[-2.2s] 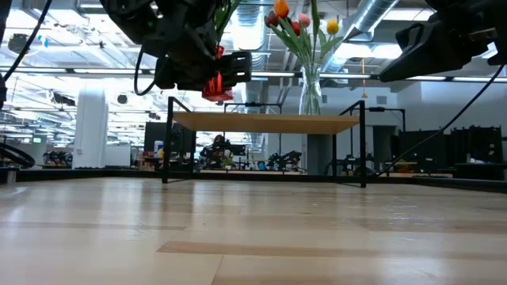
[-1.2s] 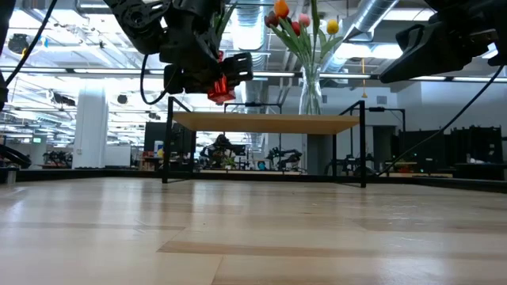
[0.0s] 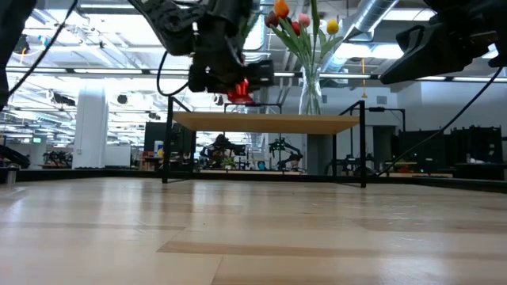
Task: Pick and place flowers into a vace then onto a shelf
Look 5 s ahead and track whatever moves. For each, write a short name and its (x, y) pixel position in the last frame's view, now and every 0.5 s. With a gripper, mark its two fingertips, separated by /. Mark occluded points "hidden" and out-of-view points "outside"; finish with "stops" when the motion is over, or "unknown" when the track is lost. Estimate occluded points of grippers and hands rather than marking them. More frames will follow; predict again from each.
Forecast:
red glass vase with flowers: (238, 80) (242, 85) (234, 79) (229, 70) (220, 81) (216, 87) (220, 91) (221, 92) stops
robot's left gripper: (232, 90)/(251, 89) (235, 96)/(254, 95) (227, 87)/(246, 88) (221, 70)/(239, 73) (212, 86)/(229, 90) (208, 94)/(226, 97) (213, 100)/(231, 101) (215, 103)/(233, 104) (216, 104)/(234, 105) stops

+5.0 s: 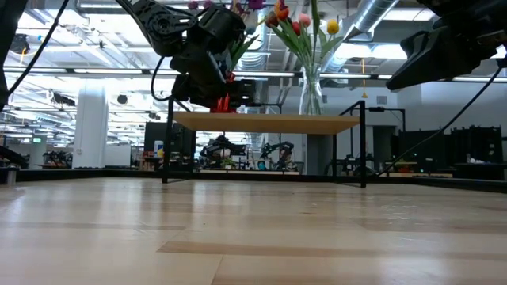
red glass vase with flowers: (223, 94) (224, 95) (224, 95) (225, 95) (227, 95) (229, 95) (230, 95) (232, 96) stops
robot's left gripper: (217, 107)/(235, 109) (216, 110)/(234, 112) (216, 110)/(233, 112) (217, 110)/(235, 112) (219, 110)/(237, 112) (218, 111)/(240, 113) (224, 114)/(246, 116) (223, 111)/(244, 115) (225, 104)/(246, 106) (221, 105)/(241, 109) (207, 70)/(229, 72)

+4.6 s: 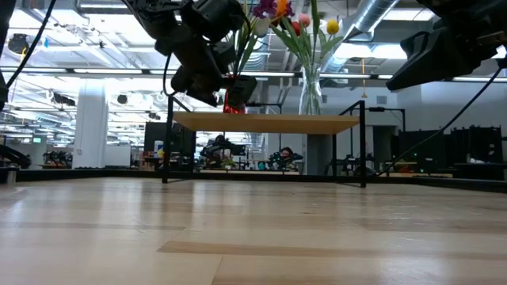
robot's left gripper: (219, 104)/(240, 108) (205, 52)/(227, 52) outside outside (153, 7)/outside (136, 29)/(103, 3) (132, 42)/(106, 21) (117, 46)/(82, 27) (123, 54)/(95, 36) (123, 58)/(94, 41) (123, 58)/(94, 41)
robot's right gripper: (388, 87)/(388, 87) (386, 82)/(386, 82) (387, 17)/(387, 17) outside outside (416, 24)/(416, 24) (434, 57)/(434, 57) (432, 68)/(432, 68) stops

